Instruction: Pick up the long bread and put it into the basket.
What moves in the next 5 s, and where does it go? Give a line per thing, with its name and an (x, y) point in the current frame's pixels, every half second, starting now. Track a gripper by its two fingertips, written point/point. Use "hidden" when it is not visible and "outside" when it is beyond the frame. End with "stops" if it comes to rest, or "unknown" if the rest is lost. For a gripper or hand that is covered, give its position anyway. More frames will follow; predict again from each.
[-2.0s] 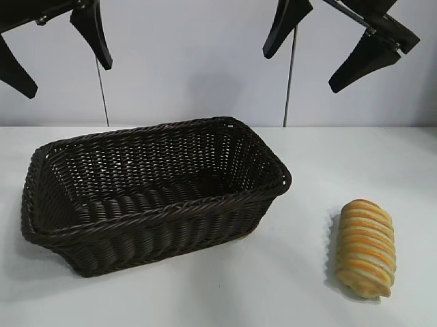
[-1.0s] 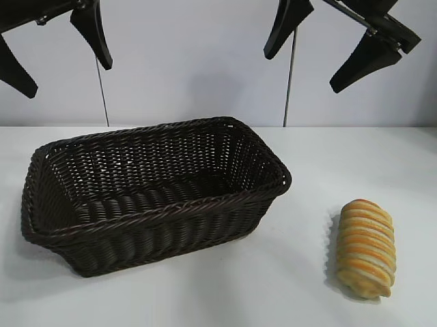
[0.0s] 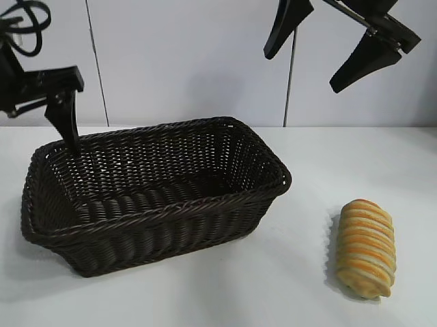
dark wicker basket: (156, 196) (156, 196) (162, 190) (174, 180) (186, 170) (194, 171) (198, 182) (200, 187) stops
left gripper: (0, 181)/(76, 155) (17, 209)/(95, 183) (36, 208)/(103, 187) (57, 185)/(104, 172) (77, 162)/(104, 157) (87, 158)/(108, 156) (87, 171)/(116, 166) (66, 168)/(130, 151) (0, 99)/(56, 84) outside outside

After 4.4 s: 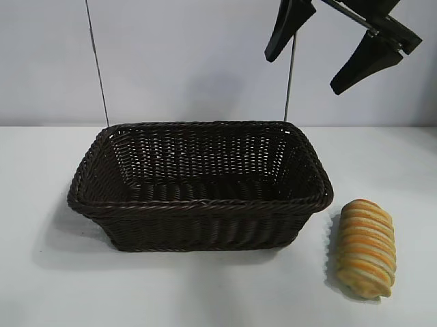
long striped bread: (366, 249) (366, 249) (366, 249) (366, 249) (366, 249) (366, 249) (366, 249) (366, 249) (368, 249) (376, 239) (369, 198)
right gripper: (268, 61)/(335, 93) (269, 61)/(334, 92) (269, 61)/(334, 92) (294, 43)/(356, 68) (352, 0)/(408, 15) outside outside (393, 202)/(436, 228) (376, 225)/(411, 242) (375, 227)/(401, 236) (369, 187)/(390, 193)

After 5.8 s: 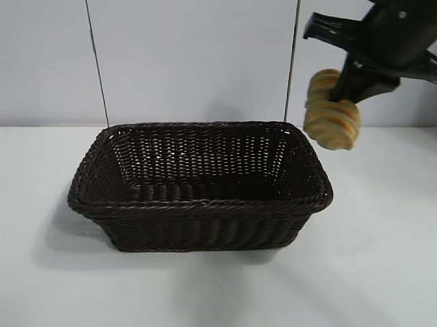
long striped bread: (332, 109) (220, 121) (206, 156) (204, 182) (203, 187) stops
right gripper: (332, 99)/(351, 103) (217, 113)/(232, 110) (200, 153)/(217, 146) (193, 184)/(216, 171) (180, 161)/(217, 137) (169, 114)/(222, 92) (246, 98)/(306, 95) (375, 83)/(423, 84) outside outside outside

